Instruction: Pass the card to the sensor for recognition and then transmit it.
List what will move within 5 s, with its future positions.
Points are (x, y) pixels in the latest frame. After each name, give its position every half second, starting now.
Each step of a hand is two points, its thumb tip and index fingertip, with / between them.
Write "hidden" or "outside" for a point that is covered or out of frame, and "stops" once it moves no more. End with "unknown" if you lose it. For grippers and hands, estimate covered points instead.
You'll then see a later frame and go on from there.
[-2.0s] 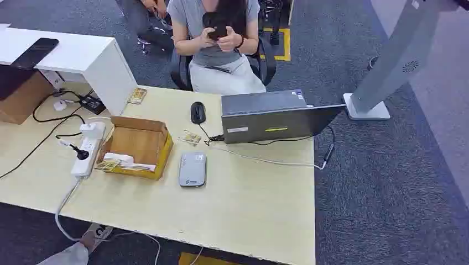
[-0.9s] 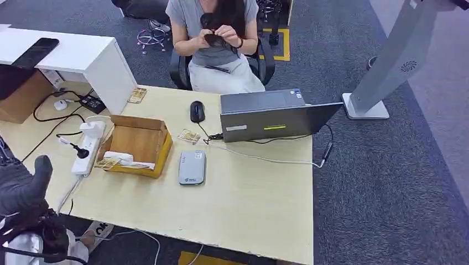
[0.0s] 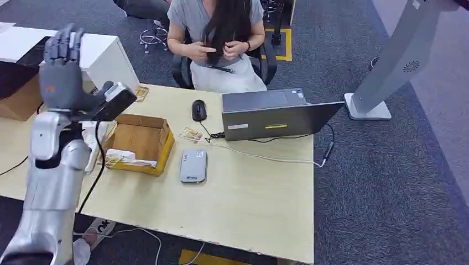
yellow printed card: (139, 94) hidden hidden hidden (138, 76) (137, 70) hidden (144, 75) hidden hidden hidden
yellow printed card: (191, 135) (187, 135) (187, 135) (187, 135) (187, 135) (187, 135) (187, 135) (187, 135) hidden hidden (174, 125)
robot hand: (110, 83)/(81, 29) (136, 78)/(130, 30) (137, 78)/(133, 35) (139, 79)/(137, 39) (141, 79)/(141, 44) (139, 74)/(141, 64) (142, 77)/(144, 69) (163, 98)/(165, 90) (191, 131)/(195, 123) (198, 145)/(202, 137) (198, 149)/(202, 140)
human hand on the left: (206, 45)/(215, 50) (144, 81)/(138, 85) (141, 78)/(138, 81) (139, 74)/(139, 78) (136, 70)/(139, 74) (140, 73)/(140, 78) (161, 100)/(156, 105) (181, 115)/(178, 127) (183, 115)/(179, 127) (181, 117)/(176, 126) (180, 116)/(175, 125)
human hand on the right: (228, 43)/(224, 48) (219, 48)/(218, 52) (220, 51)/(220, 56) (220, 54)/(221, 60) (221, 58)/(222, 64) (223, 61)/(224, 67) (230, 69)/(231, 73) (233, 72)/(236, 77) (237, 54)/(235, 60) (242, 36)/(235, 44) (238, 51)/(236, 57)

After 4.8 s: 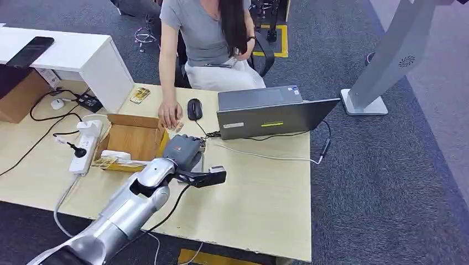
robot hand: (200, 154)/(204, 145) (196, 142)/(200, 133) (192, 130)/(196, 122) (178, 104)/(181, 96) (157, 69)/(159, 61) (152, 63)/(155, 55) (155, 71)/(155, 48) (163, 85)/(159, 40) (171, 100)/(167, 53) (160, 157)/(161, 111) (148, 193)/(150, 150)
human hand on the left: (180, 117)/(175, 125) (180, 115)/(175, 124) (180, 113)/(175, 122) (175, 99)/(170, 110) (162, 72)/(159, 84) (152, 61)/(153, 73) (154, 73)/(156, 82) (159, 95)/(163, 99) (159, 100)/(164, 103) stops

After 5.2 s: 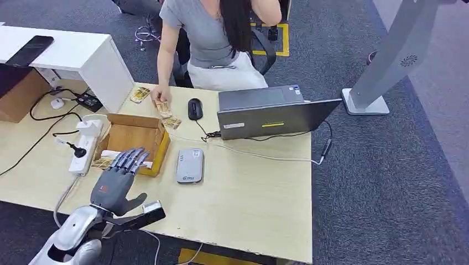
yellow printed card: (104, 163) (104, 163) hidden hidden hidden hidden hidden hidden hidden (132, 162) (135, 147)
robot hand: (145, 195)/(147, 153) (144, 195)/(147, 153) (131, 185)/(129, 143) (128, 177)/(124, 135) (128, 175)/(123, 132) (129, 176)/(125, 135) (132, 181)/(130, 141) (133, 182)/(131, 145) (132, 174)/(133, 152) (129, 164)/(133, 158) (131, 148)/(133, 140)
human hand on the left: (157, 101)/(163, 102) (158, 101)/(164, 102) (162, 97)/(158, 100) (192, 79)/(190, 85) (207, 71)/(207, 78) (207, 70)/(207, 78) (207, 70)/(207, 78) (207, 70)/(207, 78) (207, 70)/(207, 78) (206, 71)/(206, 78) (198, 72)/(198, 79)
human hand on the right: outside (222, 8)/(222, 1) (222, 46)/(222, 50) (228, 61)/(229, 67) (231, 65)/(231, 71) stops

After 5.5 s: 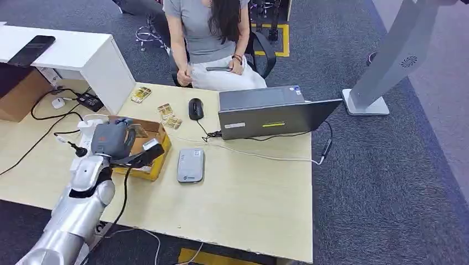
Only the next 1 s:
yellow printed card: (137, 131) (149, 84) (148, 64)
robot hand: (133, 131)/(132, 122) (144, 85)/(144, 73) (144, 64)/(144, 53)
human hand on the left: (190, 74)/(190, 81) (158, 81)/(152, 100) (155, 68)/(148, 80)

